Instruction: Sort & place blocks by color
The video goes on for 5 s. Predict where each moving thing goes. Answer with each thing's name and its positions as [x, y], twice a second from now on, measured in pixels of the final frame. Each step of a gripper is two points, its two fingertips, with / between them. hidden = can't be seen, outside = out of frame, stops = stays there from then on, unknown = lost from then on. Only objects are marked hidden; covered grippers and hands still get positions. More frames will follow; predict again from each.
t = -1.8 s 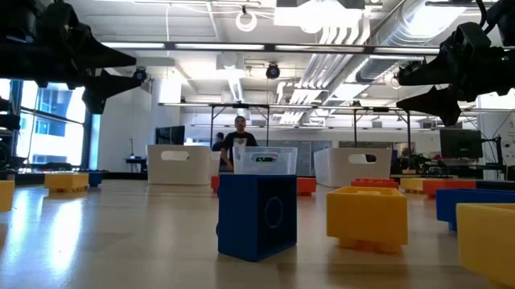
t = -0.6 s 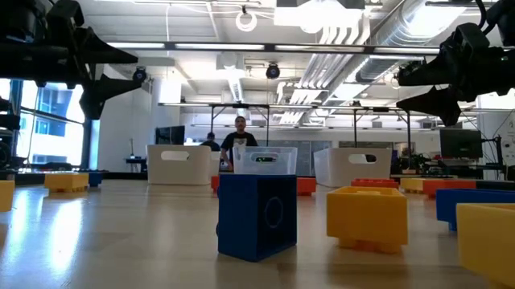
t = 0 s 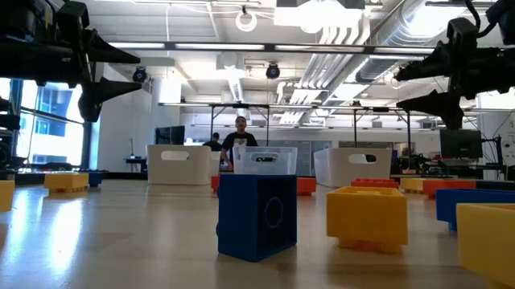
red block: [375, 187] [375, 187] [375, 187] [375, 187] [375, 187] [375, 187] [375, 187] [370, 173] [356, 140] [341, 107] [342, 103]
robot's left gripper: [143, 85]/[142, 63] [143, 85]/[142, 63] [143, 84]/[142, 64] [143, 84]/[142, 64] [143, 84]/[142, 64] [143, 84]/[142, 64] [143, 84]/[142, 64] [143, 83]/[141, 65] [138, 82]/[137, 67] [135, 94]/[138, 85] [130, 100]/[140, 96]
robot's right gripper: [393, 80]/[395, 104] [392, 38]/[391, 66] [381, 66]/[393, 86] [364, 111]/[383, 122] [368, 154]/[389, 158] [364, 179]/[385, 179] [371, 195]/[390, 194] [374, 185]/[384, 185] [347, 132]/[357, 137] [331, 99]/[339, 104] [337, 108]/[344, 111]

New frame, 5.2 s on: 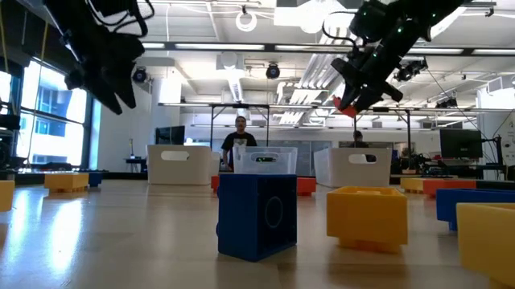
red block: [345, 108] [345, 125] [345, 142] hidden hidden hidden hidden hidden hidden hidden hidden
blue block: [86, 179] [86, 179] [86, 179] [86, 179] [86, 179] [91, 171] [100, 158] [166, 100] hidden hidden hidden
robot's left gripper: [120, 114]/[133, 110] [100, 140]/[116, 140] [92, 152]/[107, 153] [81, 161]/[95, 164] [70, 173]/[83, 180] [69, 181]/[74, 185] [95, 160]/[100, 160] [164, 104]/[169, 102] [175, 123]/[179, 122] [174, 144]/[181, 144] [175, 145]/[183, 144]
robot's right gripper: [340, 113]/[347, 115] [341, 144]/[349, 146] [341, 150]/[351, 152] [326, 129]/[339, 133] [316, 102]/[329, 107] [316, 100]/[329, 105] [308, 94]/[320, 102] [287, 73]/[299, 87] [287, 64]/[304, 80] [309, 76]/[330, 93] [343, 98]/[369, 112]

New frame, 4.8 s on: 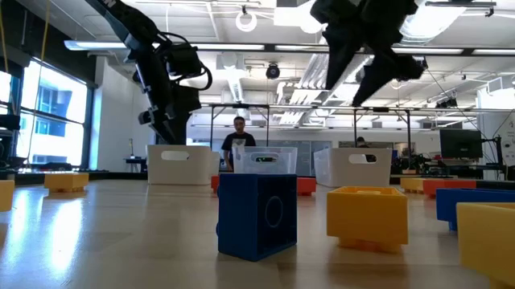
red block: [450, 189] [450, 189] [450, 189] [450, 189] [450, 189] [452, 190] [455, 190] [458, 190] [430, 180] [355, 135] [336, 128]
robot's left gripper: [174, 144]/[183, 144] [181, 138]/[189, 135] [185, 103]/[191, 97] [188, 95]/[193, 88] [188, 95]/[193, 88] [187, 96]/[193, 89] [182, 98]/[188, 91] [180, 99]/[187, 92] [163, 106]/[171, 98] [149, 109]/[161, 102] [126, 120]/[141, 115]
robot's right gripper: [331, 93]/[354, 108] [376, 106]/[402, 117] [424, 113]/[420, 119] [463, 139]/[431, 138] [464, 165]/[435, 161] [445, 168]/[421, 164] [464, 187]/[435, 183] [468, 203]/[451, 199] [429, 186]/[422, 183] [347, 138]/[349, 137] [331, 132]/[335, 131]

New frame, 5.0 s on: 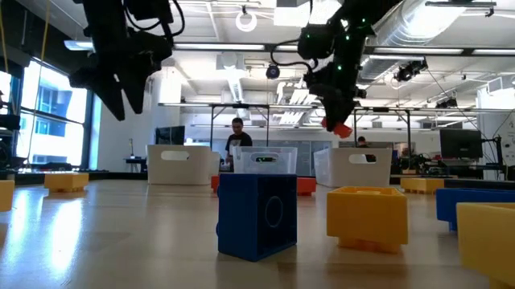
red block: [336, 128] [342, 143] [344, 148] hidden hidden hidden hidden hidden hidden hidden hidden
yellow block: [67, 182] [67, 182] [67, 182] [67, 182] [67, 182] [68, 182] [71, 182] [85, 176] [127, 157] [179, 131] [196, 89]
robot's left gripper: [126, 120]/[141, 115] [107, 121]/[127, 117] [84, 122]/[110, 120] [75, 139]/[102, 141] [53, 163]/[84, 166] [61, 169]/[91, 171] [56, 193]/[85, 193] [74, 189]/[89, 190] [124, 166]/[134, 164] [179, 142]/[185, 135] [210, 99]/[212, 85]
robot's right gripper: [331, 132]/[335, 131] [338, 151]/[341, 150] [339, 152]/[343, 149] [338, 153]/[343, 149] [337, 153]/[342, 150] [338, 153]/[342, 150] [338, 153]/[343, 150] [337, 153]/[343, 151] [329, 150]/[338, 153] [307, 124]/[315, 133] [289, 84]/[289, 97]

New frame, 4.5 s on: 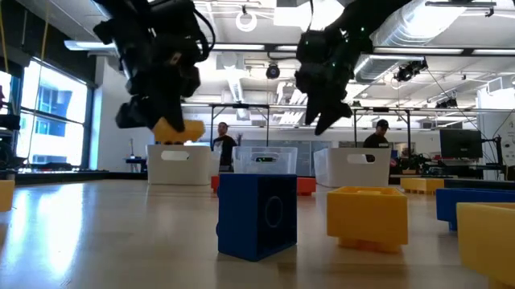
yellow block: [179, 131] [196, 89] [213, 48] [226, 24] [232, 16] [233, 14] [234, 26] [246, 55] [263, 99] [268, 131] [270, 146]
robot's left gripper: [179, 142]/[185, 135] [210, 99]/[212, 85] [221, 59]/[220, 43] [229, 37]/[227, 20] [236, 26]/[233, 10] [237, 26]/[234, 10] [245, 40]/[243, 15] [242, 54]/[240, 31] [242, 76]/[244, 56] [212, 126]/[222, 114] [187, 127]/[197, 120]
robot's right gripper: [307, 124]/[315, 133] [289, 84]/[289, 97] [258, 37]/[251, 52] [249, 16]/[240, 31] [241, 6]/[234, 18] [239, 10]/[236, 15] [241, 20]/[238, 25] [253, 55]/[252, 59] [266, 100]/[269, 101] [267, 126]/[271, 126] [269, 129]/[273, 131]

